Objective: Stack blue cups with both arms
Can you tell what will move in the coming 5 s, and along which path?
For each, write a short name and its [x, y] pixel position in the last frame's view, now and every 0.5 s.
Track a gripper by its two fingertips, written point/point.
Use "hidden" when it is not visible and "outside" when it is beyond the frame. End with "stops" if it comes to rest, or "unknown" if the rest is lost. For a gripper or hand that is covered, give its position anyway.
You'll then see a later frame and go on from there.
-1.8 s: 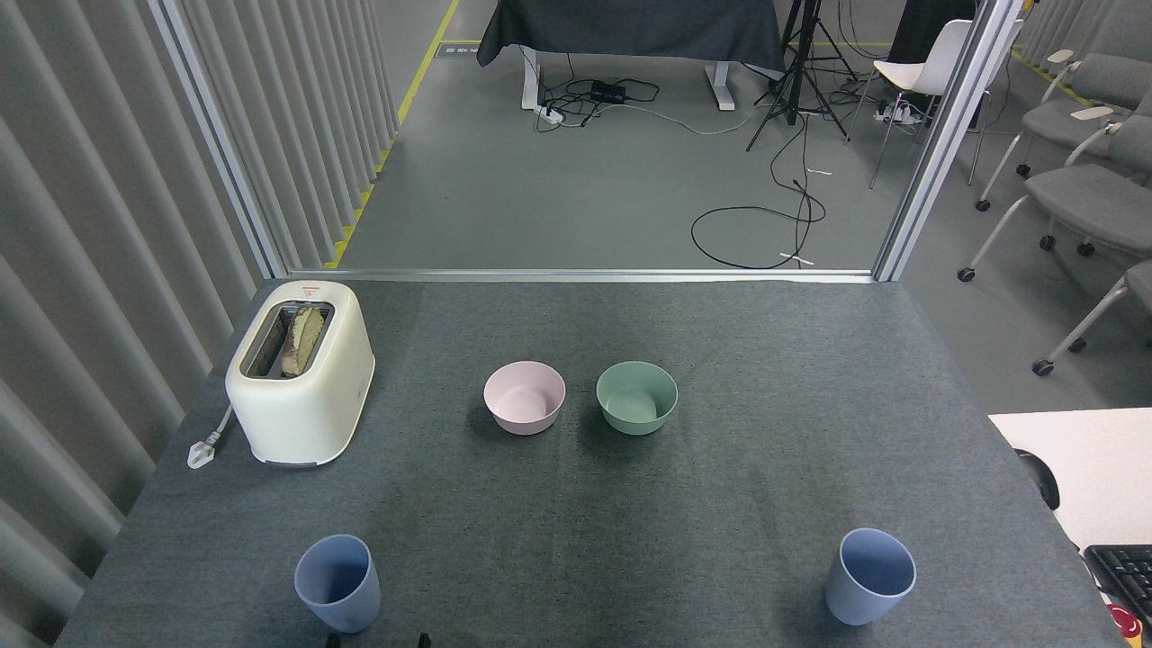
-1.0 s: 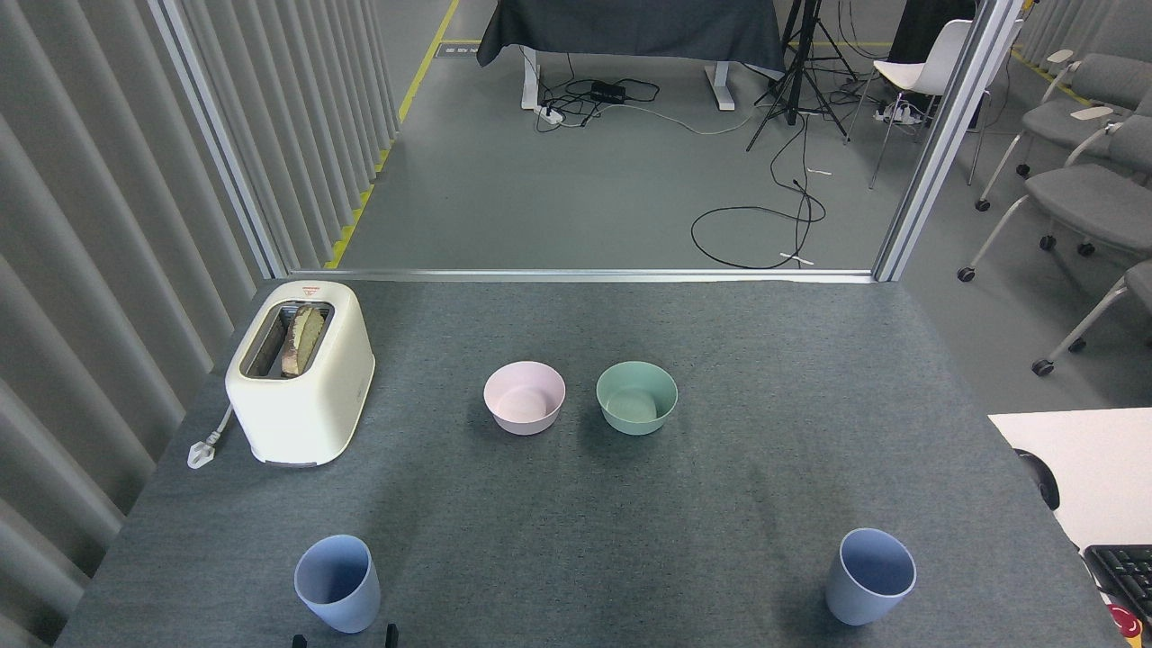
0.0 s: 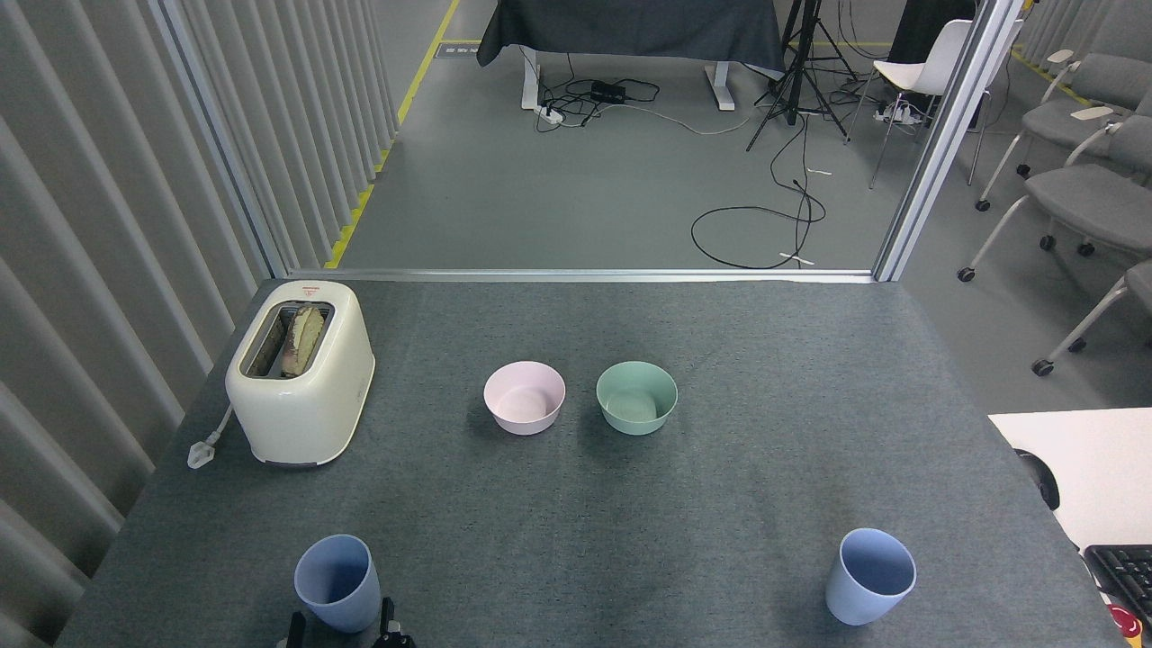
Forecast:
blue cup: [338, 583] [338, 583] [342, 575] [465, 573] [567, 575] stops
left gripper: [297, 616]/[387, 601] [300, 600]/[388, 583] [307, 588]/[388, 568] [431, 582]/[504, 576] [531, 576]/[602, 585] [531, 574]/[609, 586] [525, 579]/[608, 596] [454, 610]/[540, 620] [356, 638]/[447, 631] [364, 627]/[455, 627] [347, 638]/[440, 636]

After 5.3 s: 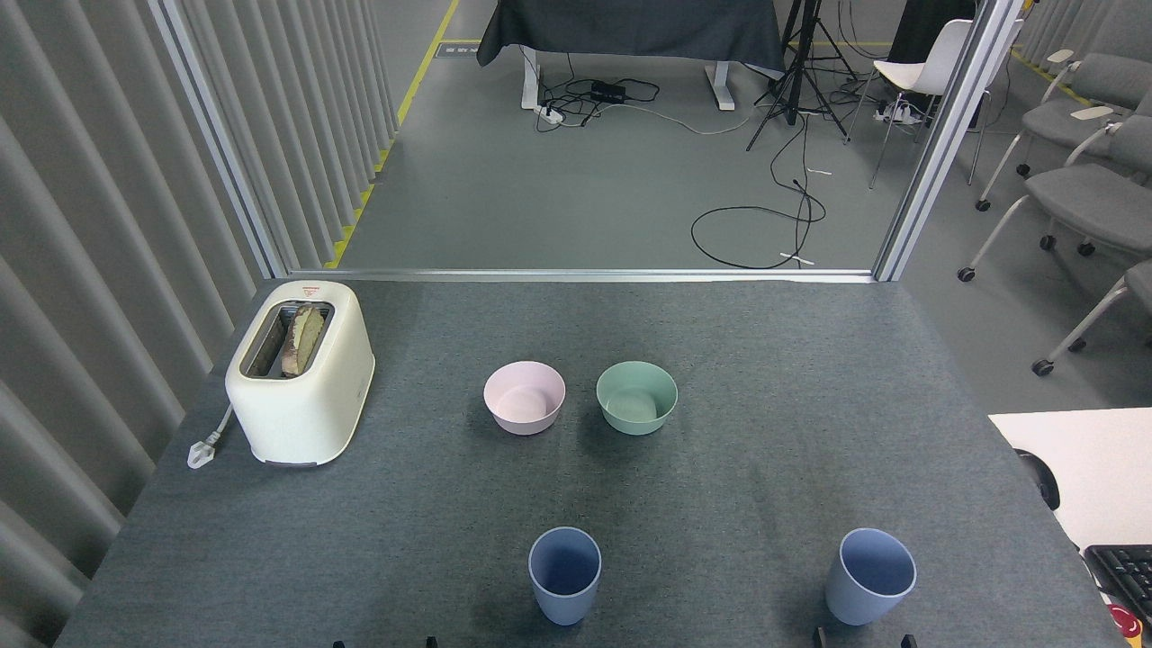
blue cup: [871, 576] [871, 576] [871, 576] [871, 574] [859, 552] [658, 443] [589, 480] [567, 520] [566, 539] [566, 548] [565, 554]
right gripper: [819, 630]/[909, 637] [835, 614]/[925, 623] [830, 598]/[920, 605] [828, 575]/[915, 580] [816, 550]/[899, 569] [622, 455]/[699, 449] [552, 497]/[632, 482] [529, 538]/[611, 524] [528, 557]/[608, 541] [526, 558]/[606, 537] [533, 538]/[615, 503]

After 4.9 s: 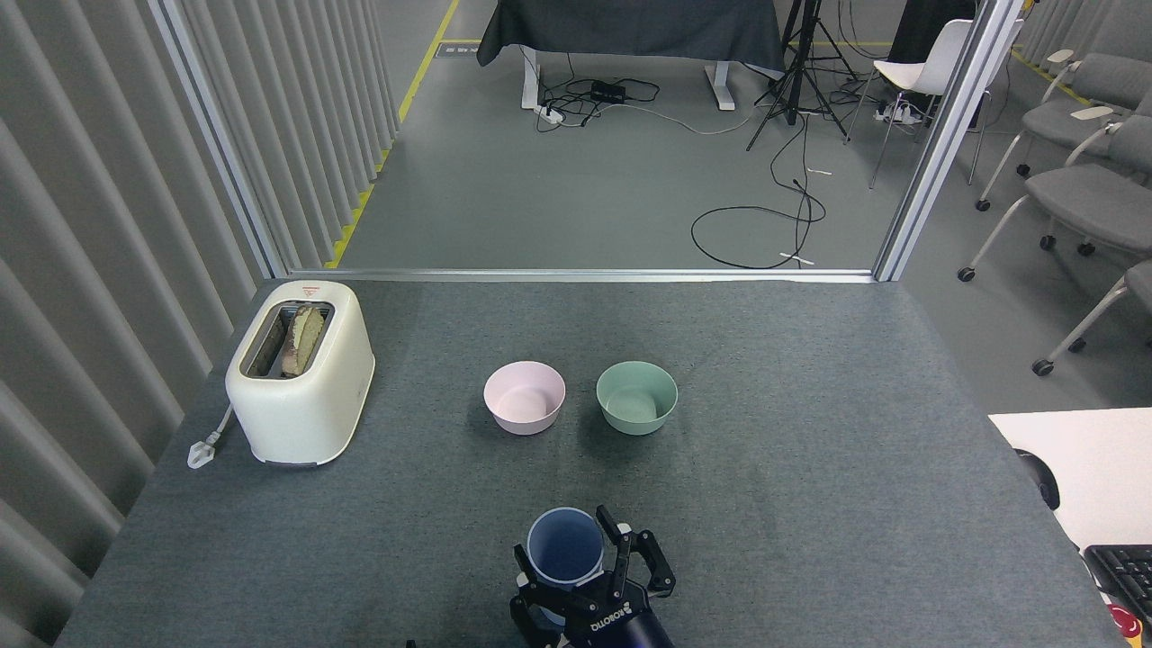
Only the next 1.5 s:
right gripper: [520, 551]/[601, 513] [631, 511]/[719, 491] [745, 617]/[834, 611] [763, 646]/[855, 646]

